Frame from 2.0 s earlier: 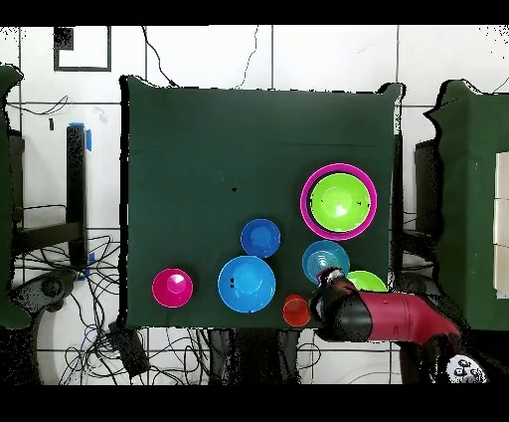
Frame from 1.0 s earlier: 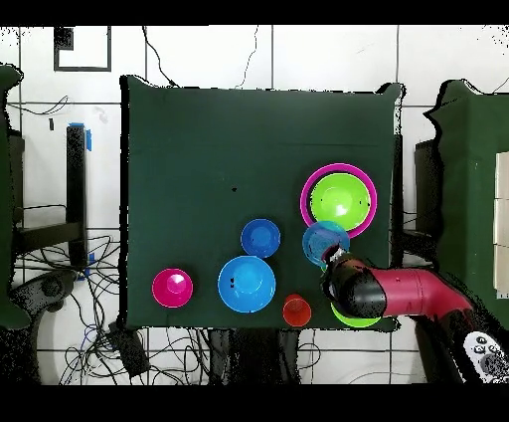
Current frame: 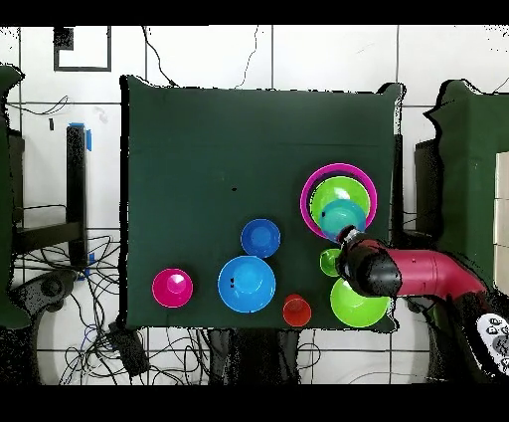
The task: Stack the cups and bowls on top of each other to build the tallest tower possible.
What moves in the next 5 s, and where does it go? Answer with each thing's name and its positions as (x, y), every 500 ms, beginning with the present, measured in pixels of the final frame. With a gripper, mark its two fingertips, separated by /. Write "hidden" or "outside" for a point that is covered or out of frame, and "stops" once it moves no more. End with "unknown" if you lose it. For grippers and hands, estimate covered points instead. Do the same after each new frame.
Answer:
translucent teal bowl: (342, 221) (347, 221) (350, 223) (350, 224) (349, 230) (349, 240) (339, 246) (331, 244) (324, 238) (320, 234) (319, 233)
lime green bowl: (340, 205) (343, 213) (346, 217) (345, 217) (340, 214) stops
large magenta bowl: (339, 201) (339, 207) (341, 211) (341, 213) (336, 211) stops
robot gripper: (345, 230)/(348, 236) (351, 230)/(354, 234) (355, 230)/(358, 234) (355, 231)/(358, 236) (354, 237)/(357, 242) (353, 247)/(356, 251) (345, 253)/(348, 258) (337, 251)/(340, 256) (331, 245)/(334, 250) (328, 240)/(331, 245) (327, 239)/(330, 244)

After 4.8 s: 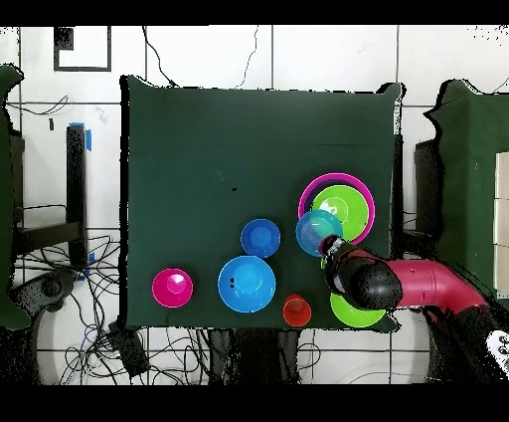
translucent teal bowl: (319, 233) (320, 232) (321, 230) (323, 225) (329, 219) (334, 219) (340, 221) (339, 217) stops
robot gripper: (327, 240)/(330, 244) (327, 239)/(330, 244) (328, 237)/(331, 242) (331, 231)/(334, 236) (336, 225)/(339, 230) (340, 225)/(343, 230) (346, 228)/(349, 232) (350, 230)/(356, 238) (352, 235)/(360, 244) (352, 244)/(360, 253) (345, 255)/(353, 265)

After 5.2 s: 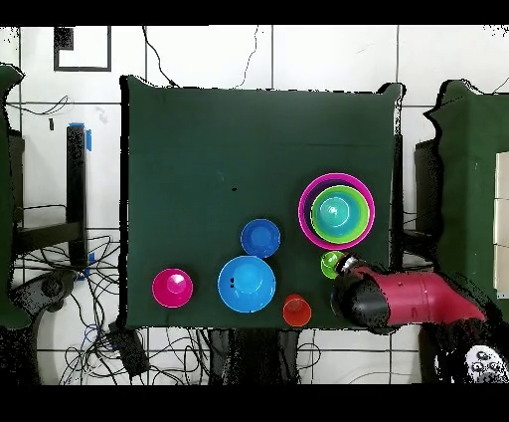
robot gripper: (341, 260)/(349, 269) (310, 284)/(317, 294) (289, 296)/(295, 307) (291, 315)/(297, 325) (295, 328)/(300, 338) (289, 333)/(295, 343) (274, 337)/(279, 348) (267, 344)/(273, 354) (270, 346)/(275, 357) (274, 354)/(280, 364) (279, 361)/(285, 371)

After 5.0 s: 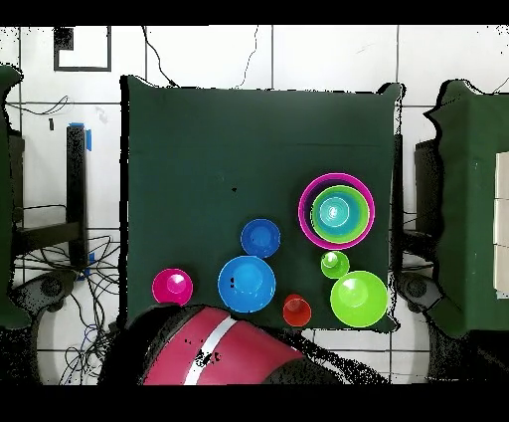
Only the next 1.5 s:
robot gripper: (279, 361)/(285, 371) (287, 370)/(293, 381) outside outside

